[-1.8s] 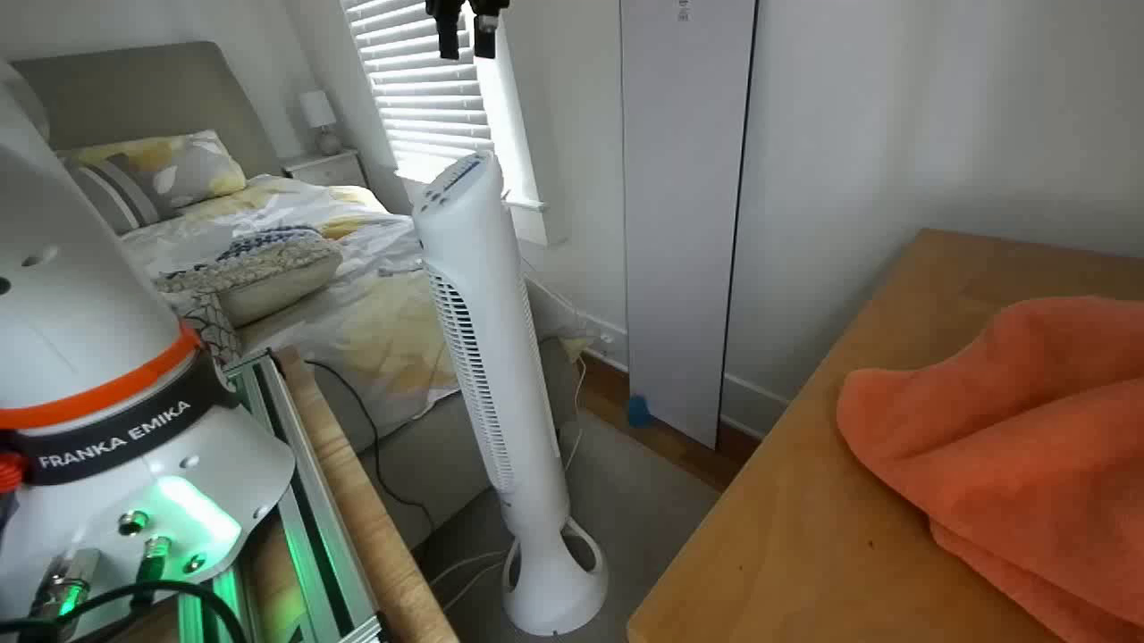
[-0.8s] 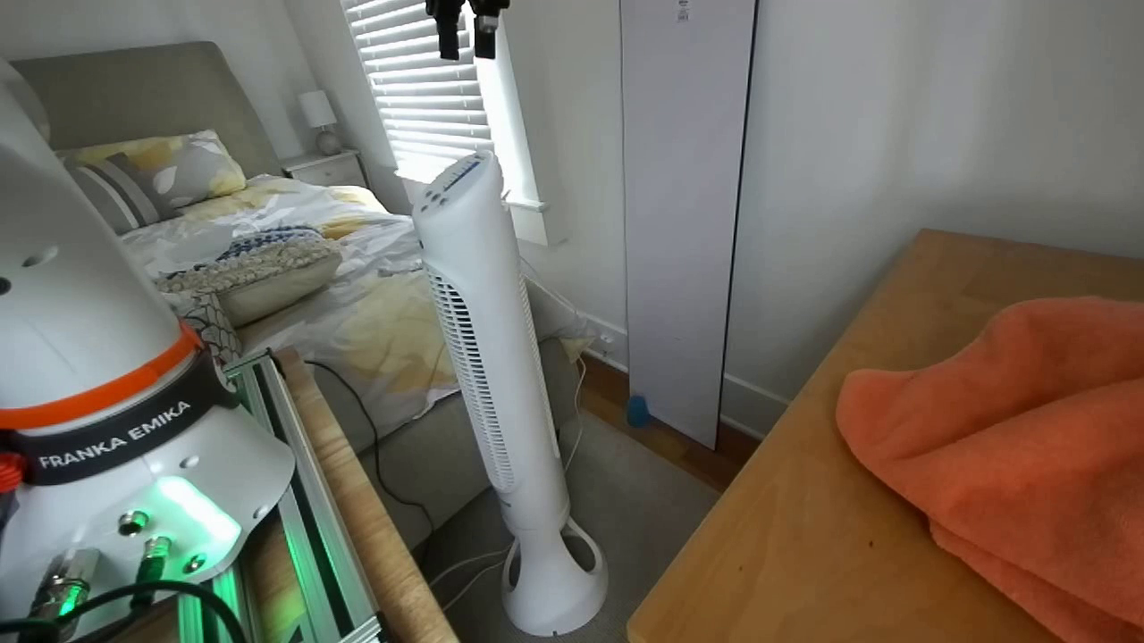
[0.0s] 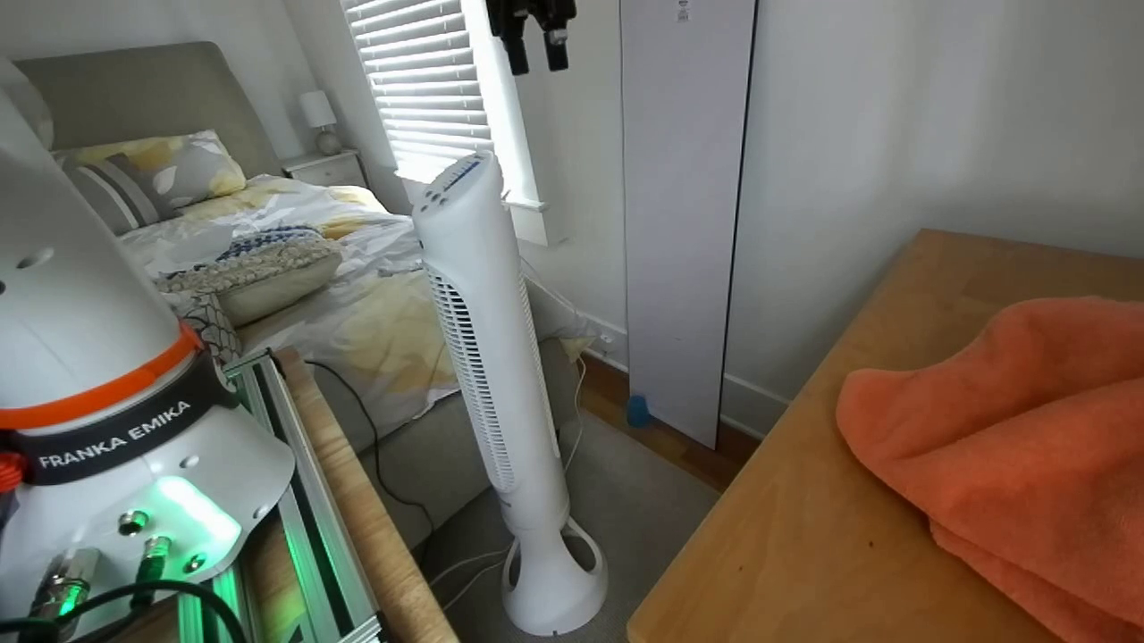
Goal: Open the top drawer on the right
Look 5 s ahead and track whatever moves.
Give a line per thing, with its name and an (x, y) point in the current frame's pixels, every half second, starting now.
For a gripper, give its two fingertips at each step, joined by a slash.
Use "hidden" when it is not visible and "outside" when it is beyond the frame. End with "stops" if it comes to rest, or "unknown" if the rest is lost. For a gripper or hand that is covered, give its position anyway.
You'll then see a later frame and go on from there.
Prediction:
gripper: (560, 70)/(523, 76) (637, 127)/(597, 135) (690, 192)/(645, 198) (741, 247)/(694, 254) (752, 272)/(706, 277) (762, 286)/(715, 291) (772, 330)/(725, 329) (796, 355)/(746, 356) (813, 361)/(762, 369) (822, 364)/(773, 378) (833, 371)/(783, 387)

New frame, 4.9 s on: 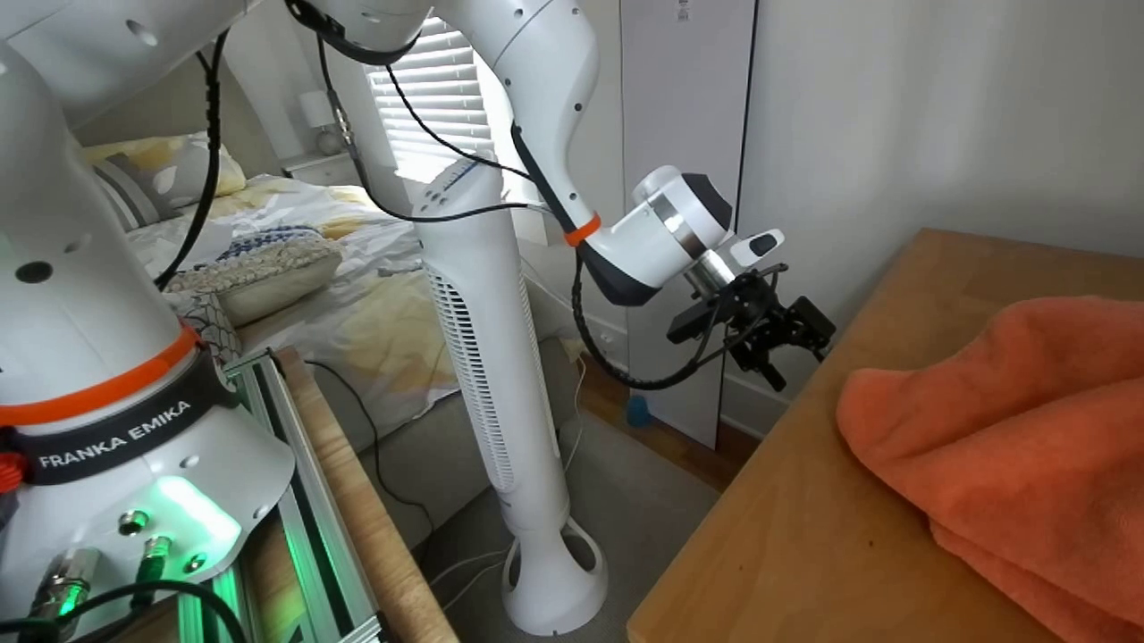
wooden drawer with gray interior: hidden hidden hidden hidden hidden (751, 439) (711, 438) (694, 436) stops
gripper: (832, 370)/(782, 386) (835, 372)/(786, 390) (834, 377)/(789, 400) (831, 382)/(786, 407) (827, 380)/(773, 399) (793, 366)/(737, 380) (728, 343)/(676, 350) (692, 331)/(644, 324) (705, 311)/(662, 294) (725, 325)/(704, 311) (731, 336)/(731, 335)

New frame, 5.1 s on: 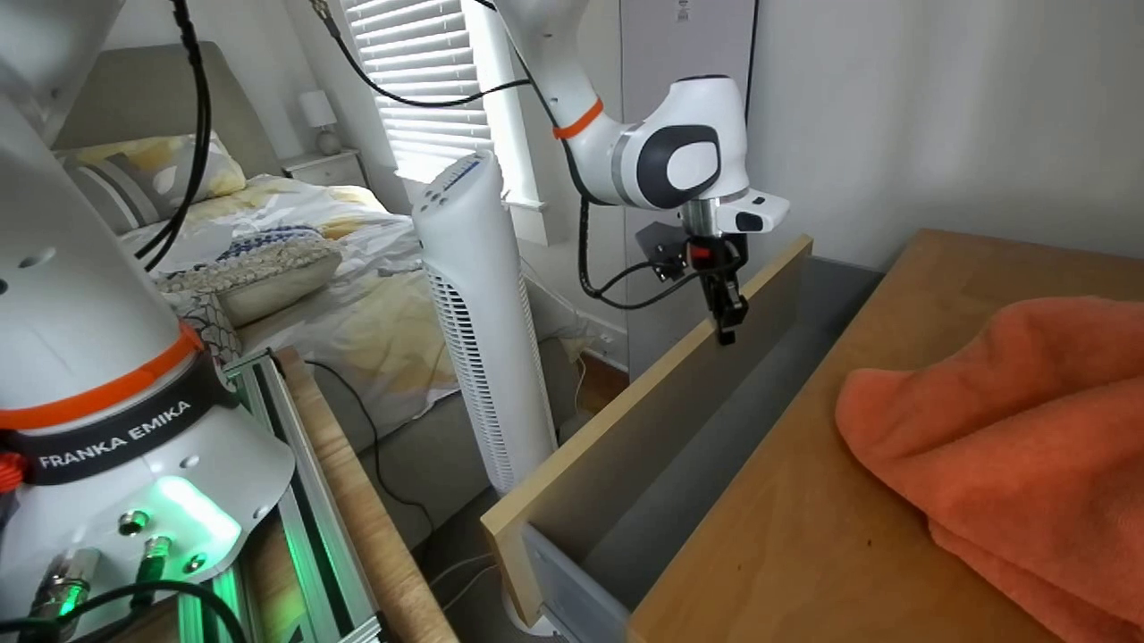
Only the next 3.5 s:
wooden drawer with gray interior: (690, 436) (687, 436) (676, 434) (669, 433) stops
gripper: (727, 343)/(726, 342) (714, 347)/(714, 346) (691, 339)/(690, 339) (671, 333)/(671, 333) (662, 329)/(662, 329) (710, 271)/(698, 267) (744, 191)/(702, 182) (722, 124)/(671, 117)

